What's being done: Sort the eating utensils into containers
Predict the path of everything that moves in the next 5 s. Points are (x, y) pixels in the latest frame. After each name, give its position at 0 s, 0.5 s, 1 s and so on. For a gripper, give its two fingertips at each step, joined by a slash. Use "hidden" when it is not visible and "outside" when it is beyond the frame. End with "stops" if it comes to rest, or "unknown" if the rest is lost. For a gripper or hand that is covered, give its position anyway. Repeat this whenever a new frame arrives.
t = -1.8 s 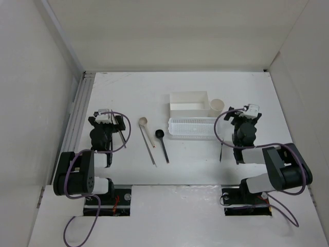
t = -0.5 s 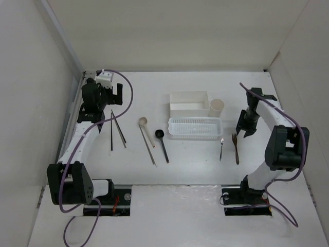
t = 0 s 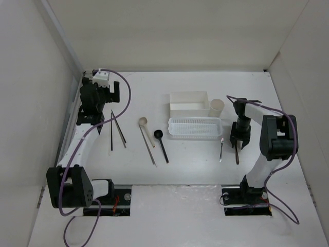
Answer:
brown wooden fork: (236, 148) (236, 149) (242, 102) (229, 93) (222, 93) (220, 95) (225, 91) (229, 90) (231, 90) (234, 91) (224, 71)
robot's left gripper: (97, 86)/(117, 88) (94, 84)/(115, 87) (101, 90)/(120, 90) (104, 94)/(122, 93) (103, 94)/(121, 92) (102, 93)/(121, 91) (102, 93)/(121, 92) (101, 95)/(120, 94) (100, 92)/(119, 91) (100, 91)/(119, 90) (115, 89)/(128, 91)
robot's right gripper: (234, 147)/(242, 149) (236, 150)/(236, 150) (243, 100)/(243, 100) (224, 88)/(224, 88) (220, 91)/(221, 92) (220, 92)/(225, 93) (229, 92)/(240, 96) (227, 80)/(235, 82) (228, 97)/(230, 97) (233, 99)/(233, 99) (223, 82)/(223, 82)

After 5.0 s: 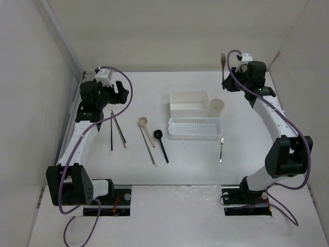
brown wooden fork: (223, 70) (185, 80) (160, 86) (161, 86) (167, 92) (188, 91) (208, 91) (220, 92) (219, 96) (219, 99) (218, 100)
robot's left gripper: (115, 89)/(128, 91) (154, 72)/(162, 86) (158, 74)/(159, 76) (159, 75)/(159, 75) (162, 84)/(163, 84) (162, 83)/(163, 84) (151, 79)/(159, 88) (146, 80)/(156, 88) (145, 79)/(155, 87) (142, 78)/(153, 86) (140, 78)/(151, 87)
robot's right gripper: (223, 83)/(223, 83) (172, 96)/(172, 95) (168, 96)/(168, 96) (166, 97)/(170, 92) (161, 94)/(166, 84) (158, 95)/(158, 95) (209, 86)/(209, 86) (223, 90)/(223, 90) (222, 91)/(222, 91) (225, 97)/(225, 97) (220, 97)/(220, 97)

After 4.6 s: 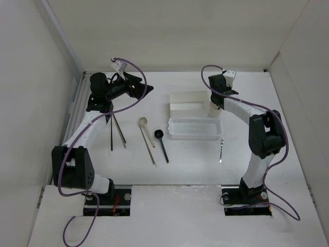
cream cup: (215, 109) (217, 110) (219, 111) (220, 111) (221, 111) (222, 111) (222, 110) (222, 110) (224, 109) (218, 109) (217, 109)
robot's right gripper: (225, 97)/(225, 97) (219, 97)/(219, 97) (218, 98)/(218, 98) (219, 99)/(219, 99) (219, 101)/(221, 100) (219, 101)/(226, 100) (227, 98)/(237, 99) (226, 110)/(230, 110) (227, 110)/(227, 110) (222, 109)/(222, 109) (220, 109)/(227, 110)

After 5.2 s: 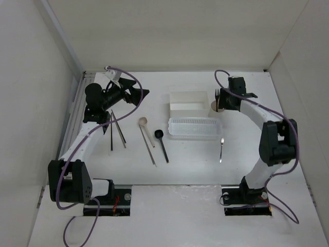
small silver fork: (222, 150) (222, 150) (222, 150) (222, 150) (222, 150) (222, 149) (225, 147) (228, 142) (233, 113) (222, 98) (221, 97)
robot's left gripper: (136, 81)/(148, 90) (134, 82)/(147, 91) (133, 82)/(146, 91) (132, 86)/(145, 94) (127, 86)/(141, 94) (125, 85)/(139, 93) (123, 83)/(138, 91) (122, 84)/(137, 91) stops
robot's right gripper: (221, 106)/(230, 107) (225, 109)/(236, 111) (228, 106)/(237, 108) (224, 137)/(230, 140) (221, 148)/(225, 149) (222, 150)/(224, 151) (223, 150)/(223, 150) (229, 146)/(229, 146) (235, 109)/(235, 109) (225, 97)/(225, 97) (224, 95)/(224, 95)

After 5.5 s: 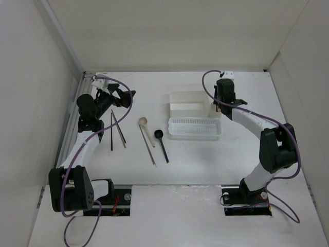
black spoon: (162, 144) (162, 144) (162, 144) (162, 144) (162, 144) (162, 144) (161, 144) (155, 143) (147, 139) stops
robot's left gripper: (119, 84)/(134, 90) (119, 84)/(134, 90) (118, 84)/(134, 90) (118, 84)/(134, 90) (118, 84)/(134, 90) (105, 92)/(124, 95) (95, 107)/(114, 108) (93, 111)/(113, 110) (94, 113)/(112, 112) (127, 119)/(131, 134) (139, 131)/(135, 142)
robot's right gripper: (220, 97)/(220, 97) (219, 97)/(219, 97) (219, 100)/(219, 100) (219, 103)/(219, 103) (217, 102)/(220, 102) (193, 98)/(211, 91) (169, 144)/(174, 138) (163, 152)/(169, 146) (160, 148)/(166, 142) (165, 128)/(171, 122) (186, 105)/(193, 99)

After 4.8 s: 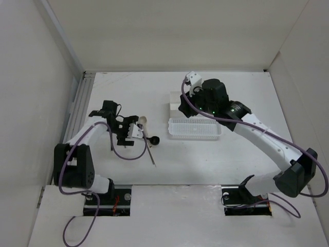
black spoon: (145, 138) (145, 138) (145, 138) (162, 117) (178, 96) (193, 89) (194, 94) (189, 105) stops
robot's left gripper: (137, 128)/(134, 143) (140, 132)/(136, 143) (141, 134)/(140, 139) (140, 136)/(140, 137) (158, 94)/(158, 95) (190, 95)/(190, 96) (188, 98)/(189, 100) (182, 81)/(189, 93) (152, 106)/(158, 107) (147, 125)/(153, 126) (144, 129)/(151, 130)
robot's right gripper: (179, 108)/(186, 102) (189, 102)/(196, 96) (191, 101)/(198, 95) (192, 101)/(199, 95) (216, 80)/(226, 78) (227, 72)/(237, 70) (227, 74)/(238, 71) (225, 75)/(236, 71) (212, 80)/(223, 77) (208, 89)/(219, 86) (208, 91)/(219, 88)

